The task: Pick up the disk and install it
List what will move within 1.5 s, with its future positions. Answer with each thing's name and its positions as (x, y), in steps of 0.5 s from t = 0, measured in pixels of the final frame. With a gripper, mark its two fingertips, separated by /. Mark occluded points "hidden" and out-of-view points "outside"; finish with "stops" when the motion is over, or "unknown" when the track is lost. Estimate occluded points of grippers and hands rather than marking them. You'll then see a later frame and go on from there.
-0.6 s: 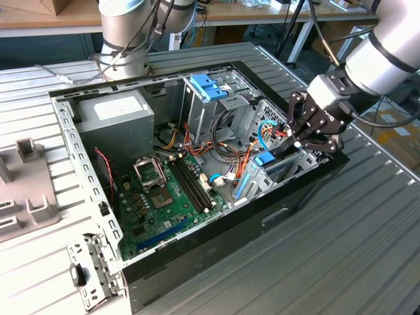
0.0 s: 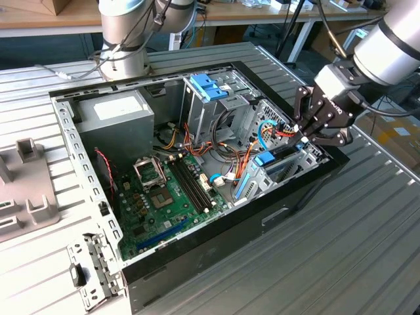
gripper: (295, 140)/(295, 140) (300, 137)/(300, 138) (304, 135)/(305, 136) (307, 134)/(308, 134)

